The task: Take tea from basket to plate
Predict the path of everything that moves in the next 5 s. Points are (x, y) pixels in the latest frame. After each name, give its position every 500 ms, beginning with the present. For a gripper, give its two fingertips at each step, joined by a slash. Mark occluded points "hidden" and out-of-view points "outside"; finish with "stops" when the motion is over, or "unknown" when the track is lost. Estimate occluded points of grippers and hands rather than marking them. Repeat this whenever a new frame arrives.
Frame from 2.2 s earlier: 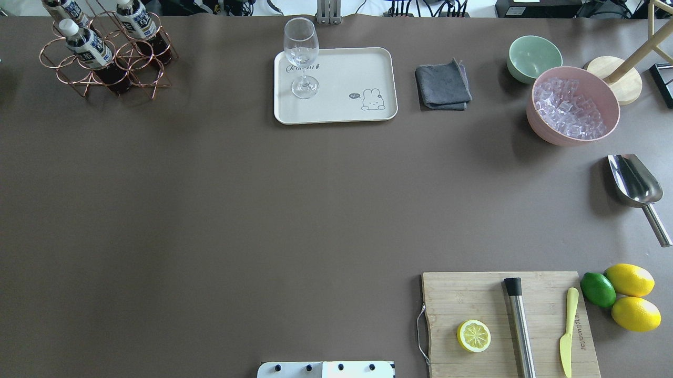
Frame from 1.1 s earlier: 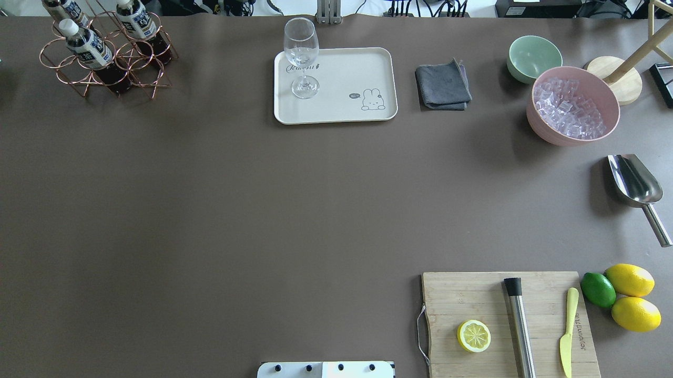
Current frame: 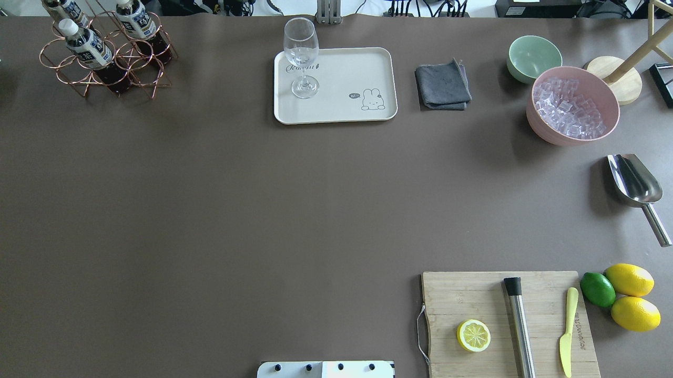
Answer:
copper wire basket: (107, 55) (107, 55) (107, 55) (107, 55) (107, 55) (107, 55) (107, 55) (104, 54) (90, 49) (75, 48) (75, 78)
tea bottle with white cap: (144, 29) (144, 29) (144, 29) (144, 29) (144, 29) (144, 29) (144, 29) (142, 29) (131, 25) (121, 24) (121, 51)
tea bottle with white cap: (97, 58) (97, 58) (97, 58) (97, 58) (97, 58) (97, 58) (97, 58) (94, 56) (79, 52) (62, 54) (58, 86)
tea bottle with white cap: (76, 25) (76, 25) (76, 25) (76, 25) (76, 25) (76, 25) (76, 25) (73, 24) (58, 19) (44, 18) (38, 40)

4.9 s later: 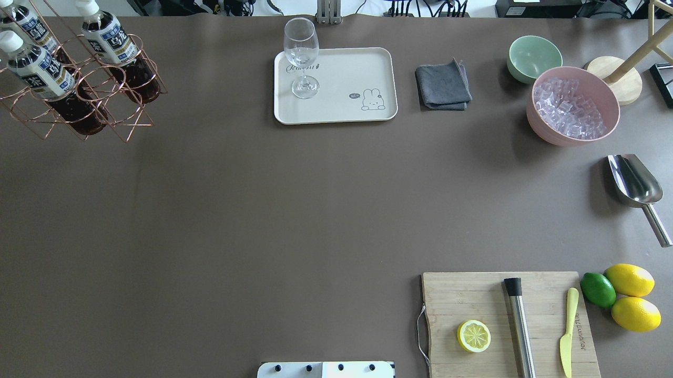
copper wire basket: (74, 80) (79, 72) (174, 148) (274, 199) (331, 227) (338, 233) (333, 234) (326, 235) (334, 233) stops
tea bottle with white cap: (120, 53) (123, 46) (226, 121) (323, 172) (378, 198) (383, 200) (375, 200) stops
tea bottle with white cap: (55, 85) (65, 87) (168, 162) (271, 216) (331, 246) (338, 251) (333, 251) (326, 250) (333, 247) stops
tea bottle with white cap: (40, 41) (34, 37) (136, 110) (235, 170) (287, 204) (288, 211) (281, 212) (275, 212) (281, 211) stops
robot's left gripper: outside outside (116, 55)/(115, 69) (272, 139)/(272, 154) (321, 178)/(322, 193) (321, 182)/(322, 197) stops
robot's right gripper: outside outside outside outside outside (669, 169)/outside (581, 138)/(619, 156) (491, 119)/(530, 143) (414, 115)/(453, 141) (370, 138)/(410, 162) (355, 155)/(394, 176)

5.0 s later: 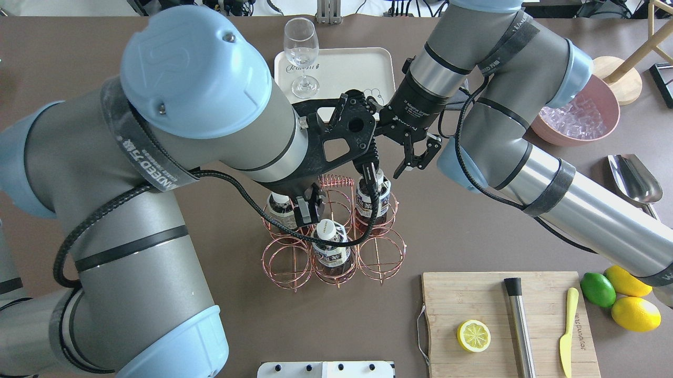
copper wire basket: (333, 232) (332, 233) (321, 226) (325, 228) (318, 220) (327, 216) (329, 215) (330, 215) (326, 201) (312, 178) (286, 158)
tea bottle with white cap: (372, 198) (370, 198) (361, 194) (364, 193) (361, 188) (365, 178) (373, 160) (377, 126) (378, 89) (383, 66) (389, 61)
tea bottle with white cap: (331, 247) (330, 248) (322, 242) (325, 243) (319, 232) (328, 225) (329, 225) (329, 227) (325, 218) (312, 196) (285, 176)
tea bottle with white cap: (282, 210) (282, 210) (274, 204) (276, 206) (272, 198) (276, 197) (276, 197) (277, 196) (276, 183) (263, 164) (238, 143)
robot's left gripper: (317, 184)/(319, 198) (317, 184)/(320, 197) (316, 180)/(319, 193) (316, 179)/(318, 193) (316, 179)/(318, 192) (316, 177)/(318, 191) (314, 177)/(316, 191) (310, 172)/(313, 185) (304, 159)/(307, 172) (285, 125)/(288, 138) (246, 94)/(249, 108)
robot's right gripper: (355, 155)/(394, 176) (356, 169)/(384, 184) (353, 172)/(384, 189) (352, 178)/(378, 192) (358, 179)/(374, 188) (360, 172)/(376, 181) (366, 149)/(383, 159) (374, 109)/(391, 122) (369, 66)/(386, 80) (384, 34)/(399, 47) (387, 42)/(401, 52)

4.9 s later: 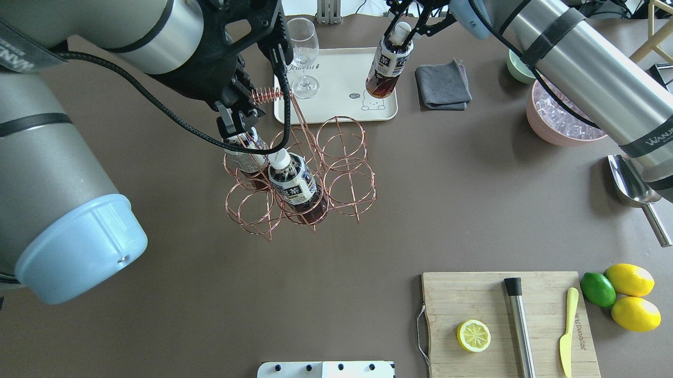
copper wire basket: (299, 168) (256, 133) (188, 104) (119, 76) (77, 48) (60, 41) (83, 44) (72, 38) (78, 37) (86, 36) (93, 36)
tea bottle with white cap: (389, 61) (390, 63) (383, 65) (375, 67) (369, 68) (360, 62) stops
tea bottle with white cap: (298, 187) (253, 148) (182, 116) (110, 84) (71, 55) (51, 48) (70, 45) (66, 43) (72, 42) (78, 42) (84, 41)
tea bottle with white cap: (250, 156) (206, 111) (137, 81) (64, 53) (30, 27) (16, 23) (34, 21) (33, 17) (42, 16) (52, 15) (61, 15)
robot's left gripper: (259, 104)/(262, 118) (205, 61)/(208, 76) (128, 10)/(129, 26) outside outside outside outside outside outside outside outside
robot's right gripper: (386, 37)/(400, 48) (387, 43)/(400, 52) (380, 45)/(393, 53) (370, 50)/(383, 57) (365, 53)/(379, 60) (360, 50)/(383, 61) (356, 46)/(384, 60) (352, 57)/(382, 71) (380, 68)/(415, 82) (432, 95)/(474, 100) (541, 142)/(585, 136)

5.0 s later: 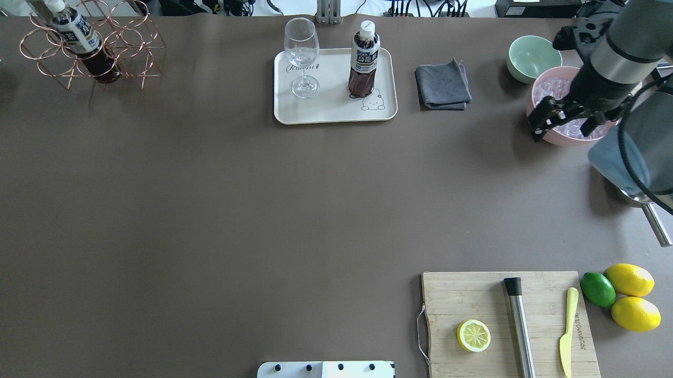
copper wire basket: (93, 36) (99, 40) (106, 45) (99, 49) (102, 49) (104, 54) stops
tea bottle with white cap: (84, 41) (88, 45) (92, 49) (88, 50) (89, 51) (92, 56) stops
tea bottle with white cap: (61, 15) (64, 18) (68, 21) (62, 23) (64, 25) (69, 27) stops
robot's right gripper: (538, 141)/(583, 135) (661, 184)/outside outside outside outside outside outside outside outside stops

